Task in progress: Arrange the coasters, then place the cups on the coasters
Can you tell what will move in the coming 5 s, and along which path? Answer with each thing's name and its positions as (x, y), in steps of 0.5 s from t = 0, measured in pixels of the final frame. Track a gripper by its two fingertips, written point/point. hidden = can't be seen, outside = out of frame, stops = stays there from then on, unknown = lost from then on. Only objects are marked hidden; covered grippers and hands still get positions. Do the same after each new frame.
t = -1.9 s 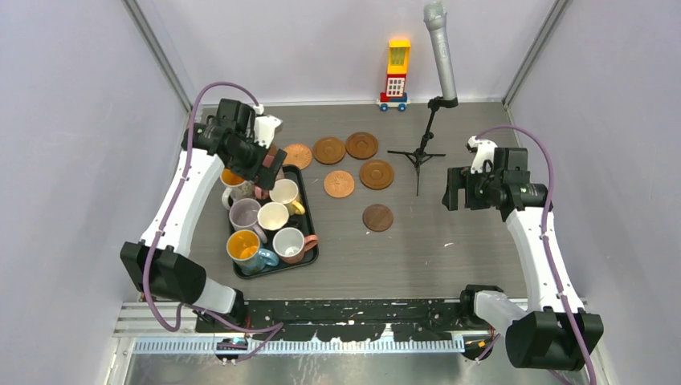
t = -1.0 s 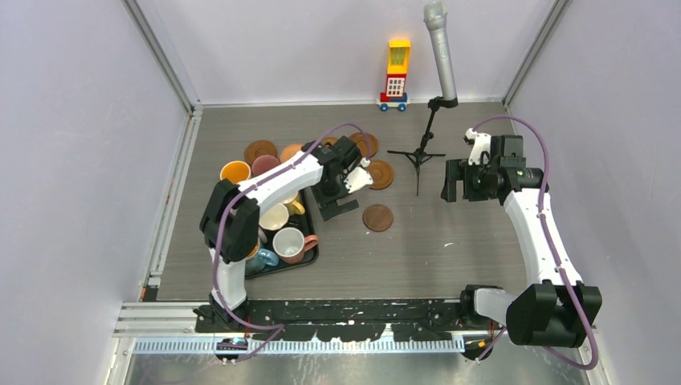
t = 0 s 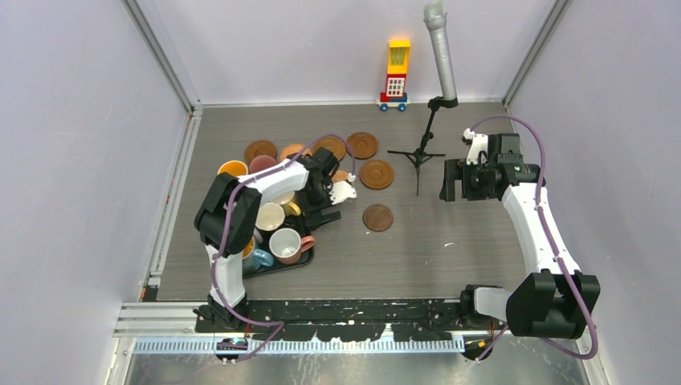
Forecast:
black tray: (267, 221) (231, 223) (225, 225) stops
white mug with orange interior: (233, 181) (202, 182) (195, 182) stops
pink mug: (263, 174) (233, 177) hidden hidden (221, 179) (221, 179) (221, 179) hidden (221, 179) stops
yellow mug: (283, 197) (249, 202) (243, 202) stops
dark mug with cream interior: (269, 218) (231, 221) (225, 222) (221, 223) hidden hidden hidden (220, 223) stops
blue mug with orange interior: (245, 251) hidden hidden (191, 254) stops
salmon mug with white interior: (288, 246) (248, 251) (243, 252) stops
brown wooden coaster: (377, 174) (377, 174) (377, 174) (377, 174) (377, 174) (374, 176) (378, 193) (407, 216) (454, 226) (480, 209) (479, 196)
dark walnut coaster: (378, 218) (378, 218) (378, 218) (378, 218) (378, 218) (378, 218) (379, 227) (380, 240) stops
robot's left gripper: (307, 204)/(313, 229) (276, 210)/(278, 235) (268, 205)/(274, 230) (283, 161)/(301, 183) (292, 141)/(313, 155) (291, 150)/(311, 163) (291, 152)/(310, 166) (299, 155)/(317, 169) (321, 138)/(340, 150) (337, 138)/(356, 150) (344, 135)/(361, 145)
robot's right gripper: (441, 196)/(469, 194) (440, 197)/(466, 195) (425, 211)/(449, 203) (391, 203)/(406, 192) (372, 176)/(385, 168) (374, 169)/(388, 163) (379, 186)/(388, 183) (410, 214)/(418, 210) (464, 226)/(474, 224) (491, 207)/(502, 207) (495, 191)/(505, 190)

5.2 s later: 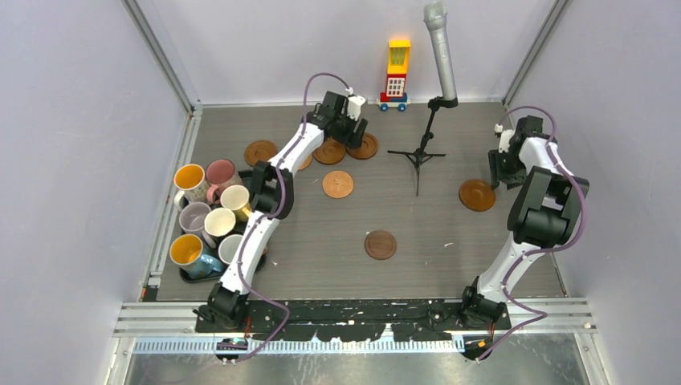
brown wooden coaster: (362, 146) (365, 165) (365, 183) (367, 191) (368, 192) (368, 192) (372, 198) (397, 205) (399, 205) (399, 205) (428, 202)
microphone on tripod stand: (432, 102) (432, 102) (432, 102) (431, 102) (431, 94) (431, 81) stops
robot's left gripper: (347, 136)/(362, 145) (355, 155)/(362, 160) (356, 177)/(362, 182) (357, 180)/(362, 184) (358, 180)/(362, 183) (359, 181)/(363, 184) (367, 182)/(372, 184) (394, 187)/(402, 192) (345, 155)/(365, 163) (319, 151)/(341, 158) (313, 149)/(335, 156)
robot's right gripper: (493, 188)/(507, 188) (486, 169)/(504, 169) (431, 182)/(447, 183) (409, 173)/(426, 175) (408, 158)/(424, 160) (407, 142)/(422, 145) (410, 149)/(429, 154) (423, 163)/(445, 163) (401, 197)/(422, 190) (403, 204)/(420, 196) (434, 202)/(446, 199)

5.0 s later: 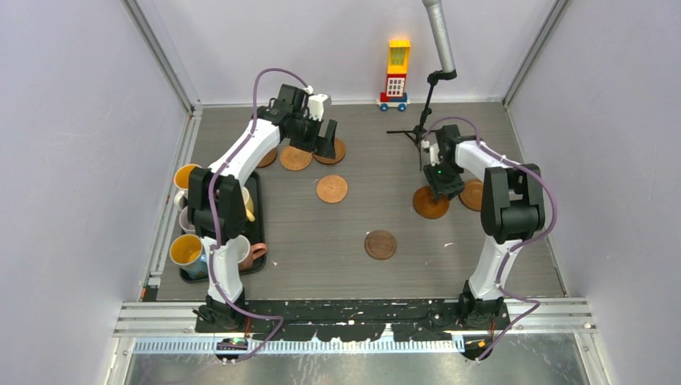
brown wooden coaster: (431, 202) (453, 201) (452, 197) (450, 193) stops
brown wooden coaster: (329, 150) (329, 150) (329, 150) (329, 150) (330, 150) (347, 162) (379, 184) (397, 195) (398, 195) stops
robot's left gripper: (313, 149)/(335, 156) (311, 149)/(333, 157) (303, 152)/(325, 158) (299, 138)/(321, 145) (308, 143)/(325, 149) (335, 153)/(344, 158) (369, 175)/(376, 179) (386, 183)/(396, 188) (331, 152)/(350, 158) (310, 200)/(322, 206) (324, 191)/(333, 196)
robot's right gripper: (437, 202)/(449, 199) (460, 200)/(471, 199) (460, 199)/(471, 197) (456, 191)/(466, 189) (451, 187)/(467, 185) (452, 168)/(470, 166) (449, 183)/(467, 182) (445, 184)/(464, 183) (404, 192)/(422, 187) (408, 194)/(426, 188) (418, 191)/(435, 185)

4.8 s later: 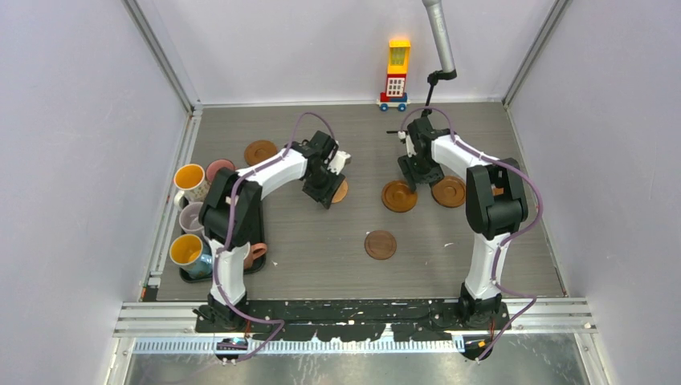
brown wooden coaster: (261, 153) (261, 153) (261, 153) (261, 153) (261, 153) (261, 154) (262, 155) (265, 156) (310, 177) (342, 192) (351, 202)
light woven coaster: hidden hidden (296, 157) (299, 172) (305, 209) stops
light woven coaster: (332, 188) (344, 173) (347, 169) (348, 167) (348, 167) (353, 184) (358, 201) (363, 217) (363, 217) (365, 218) (375, 225)
robot's left gripper: (319, 200)/(328, 206) (325, 175)/(337, 181) (286, 138)/(301, 141) (297, 158)/(307, 160) (304, 200)/(313, 205) (268, 132)/(286, 136) (261, 150)/(279, 153) (272, 158)/(284, 161) (317, 179)/(326, 185) (349, 196)/(356, 205) (357, 207)/(364, 216)
robot's right gripper: (414, 192)/(431, 186) (419, 189)/(437, 184) (401, 165)/(417, 162) (363, 153)/(373, 152) (345, 163)/(353, 160) (349, 184)/(355, 181) (362, 220)/(368, 216) (374, 195)/(385, 191) (407, 191)/(421, 189) (422, 188)/(435, 188) (421, 194)/(434, 194)

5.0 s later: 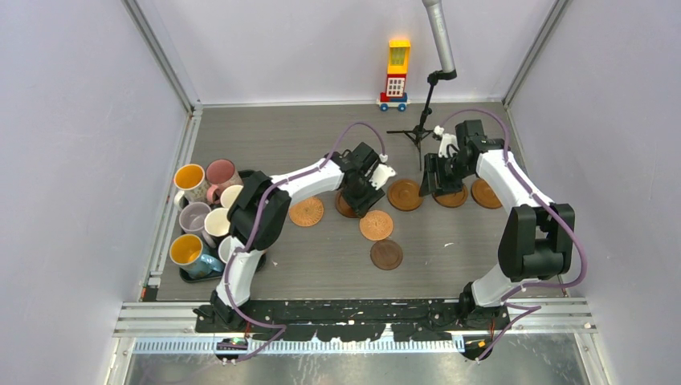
light woven coaster: (305, 211) (305, 211) (305, 211) (305, 211) (305, 211) (301, 219) (307, 229) (317, 239) (326, 249) (355, 253) (386, 249)
light woven coaster: (376, 225) (377, 226) (388, 229) (405, 232) (429, 239) (431, 239) (438, 240) (446, 240) (455, 240) (474, 243) (482, 244)
dark walnut coaster: (386, 254) (387, 256) (389, 259) (391, 263) (392, 265) (392, 265) (392, 265) (392, 265) (392, 265) (399, 266) (414, 270)
robot's left gripper: (357, 207)/(364, 217) (332, 186)/(348, 200) (304, 183)/(322, 193) (283, 190)/(299, 201) (292, 197)/(303, 209) (294, 208)/(301, 219) (295, 223)/(300, 235) (302, 229)/(305, 242) (320, 239)/(321, 253) (351, 248)/(351, 261) (383, 238)/(386, 251)
robot's right gripper: (420, 195)/(434, 195) (392, 207)/(405, 202) (380, 225)/(390, 218) (405, 235)/(412, 229) (436, 242)/(443, 237) (462, 251)/(469, 247) (448, 234)/(458, 229) (429, 239)/(435, 234) (453, 242)/(459, 238) (478, 247)/(484, 243) (476, 234)/(488, 229)

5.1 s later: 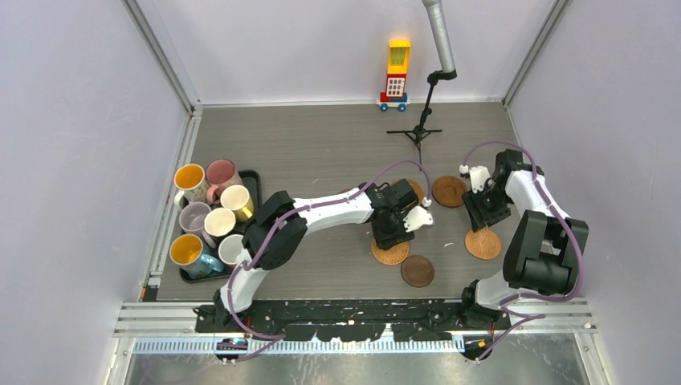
dark walnut coaster: (417, 271) (417, 271) (417, 271) (421, 269) (438, 252) (443, 244) stops
robot's left gripper: (385, 238)/(388, 250) (381, 230)/(386, 248) (341, 191)/(355, 205) (332, 191)/(347, 204) (331, 192)/(345, 205) (329, 194)/(343, 207) (333, 195)/(347, 210) (339, 196)/(351, 209) (343, 190)/(354, 203) (350, 181)/(361, 194) (352, 178)/(366, 194)
robot's right gripper: (474, 230)/(487, 225) (446, 237)/(456, 232) (417, 264)/(419, 256) (421, 267)/(422, 261) (441, 248)/(444, 242) (439, 236)/(444, 229) (466, 201)/(474, 197) (484, 196)/(491, 195) (494, 192)/(501, 191) (495, 189)/(503, 187) (492, 181)/(502, 179)

